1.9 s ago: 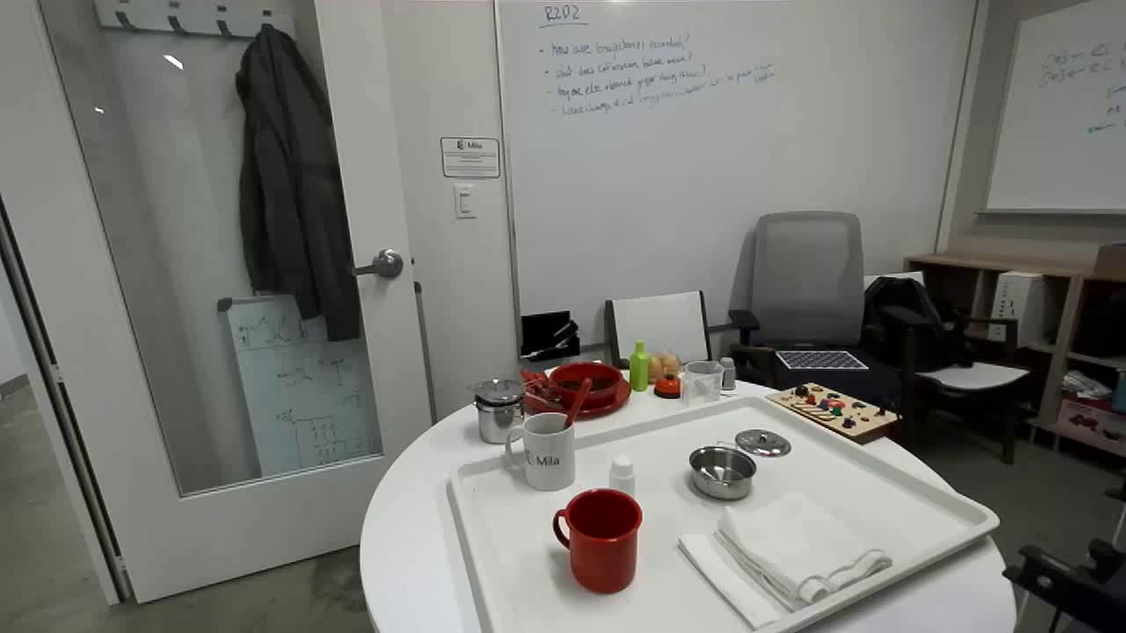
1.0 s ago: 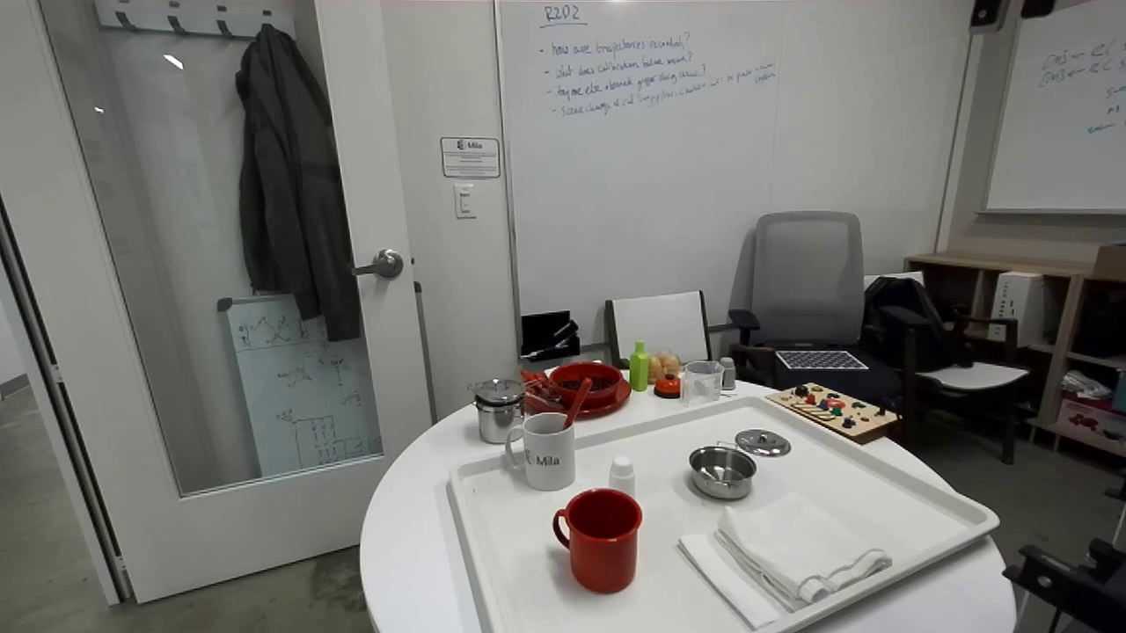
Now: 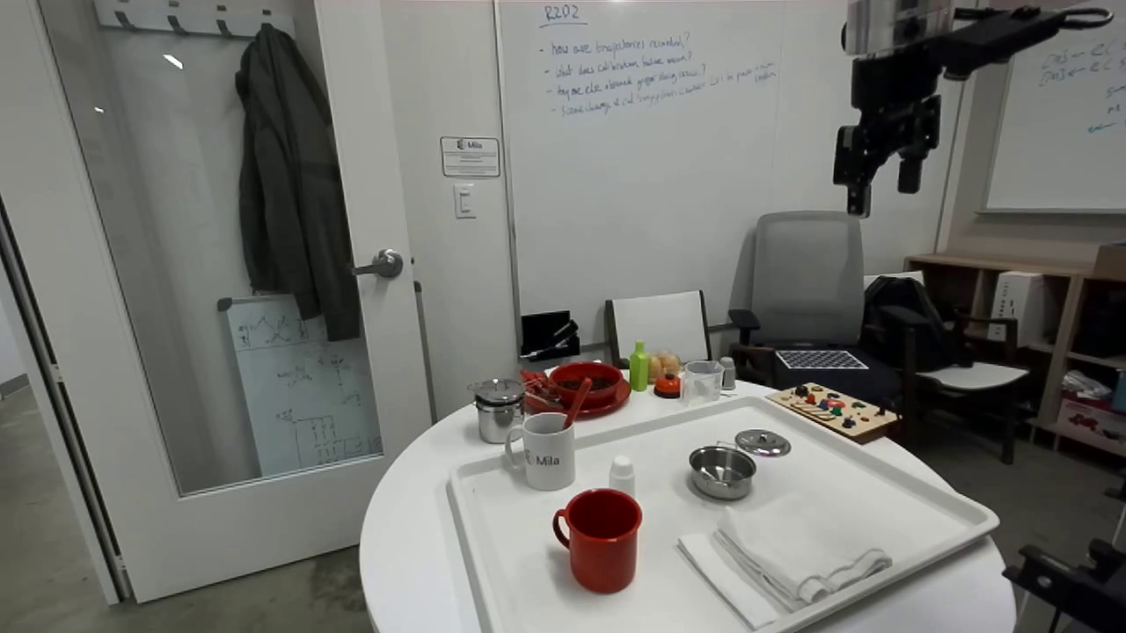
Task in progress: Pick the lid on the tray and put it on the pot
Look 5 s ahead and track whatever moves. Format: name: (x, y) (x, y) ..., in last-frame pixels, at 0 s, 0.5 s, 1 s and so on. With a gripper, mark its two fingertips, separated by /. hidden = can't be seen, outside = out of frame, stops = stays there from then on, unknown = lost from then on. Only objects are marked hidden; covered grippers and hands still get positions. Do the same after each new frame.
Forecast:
gripper: (904, 191)/(858, 215) (884, 226)/(839, 252) (888, 233)/(849, 263) (864, 271)/(827, 299) (839, 308)/(804, 336) (818, 337)/(785, 367) (816, 341)/(783, 371) (814, 381)/(775, 406) (812, 409)/(771, 430) (795, 401)/(756, 420) (795, 410)/(757, 429)

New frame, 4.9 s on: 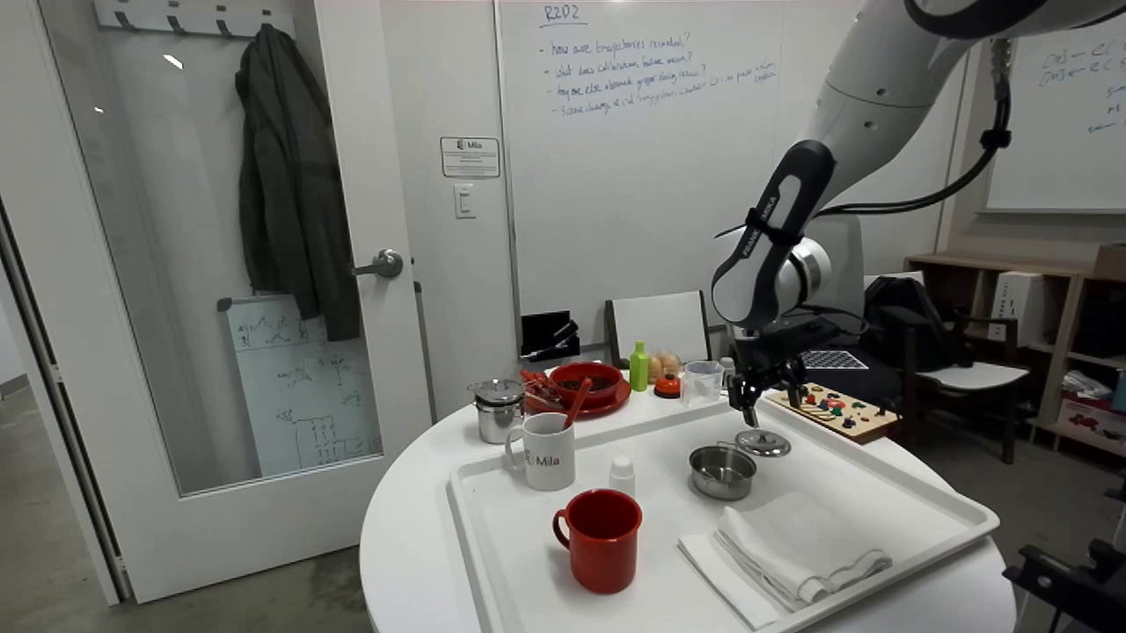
small steel lid: (762, 443) (762, 443) (760, 439) (756, 430) (751, 420) (749, 415) (747, 412) (746, 409) (741, 415) (736, 425) (732, 439)
gripper: (794, 407)/(755, 426) (794, 416)/(756, 435) (785, 427)/(755, 443) (773, 431)/(764, 435) (764, 422)/(756, 426) (758, 391)/(751, 395) (761, 387)/(754, 391) (755, 395)/(749, 400) (746, 401)/(740, 407) (742, 411)/(736, 418) (738, 429)/(734, 436)

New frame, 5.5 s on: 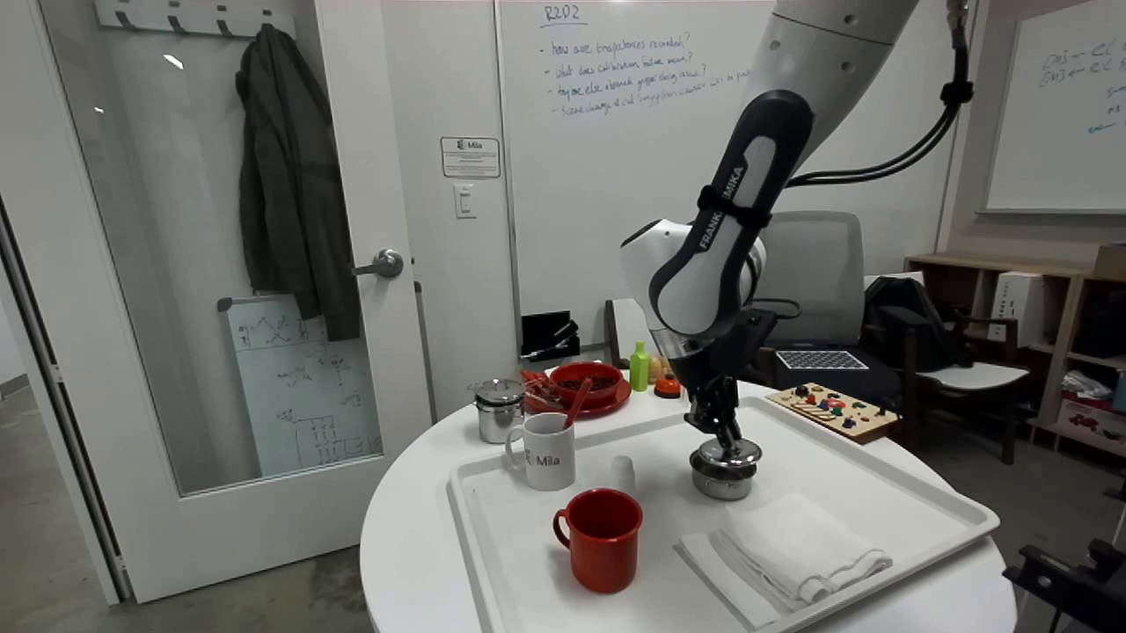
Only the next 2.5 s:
gripper: (734, 438)/(729, 446) (727, 442)/(722, 450) (726, 443)/(721, 450) (726, 447)/(722, 454) (737, 436)/(725, 457) (750, 390)/(725, 423)

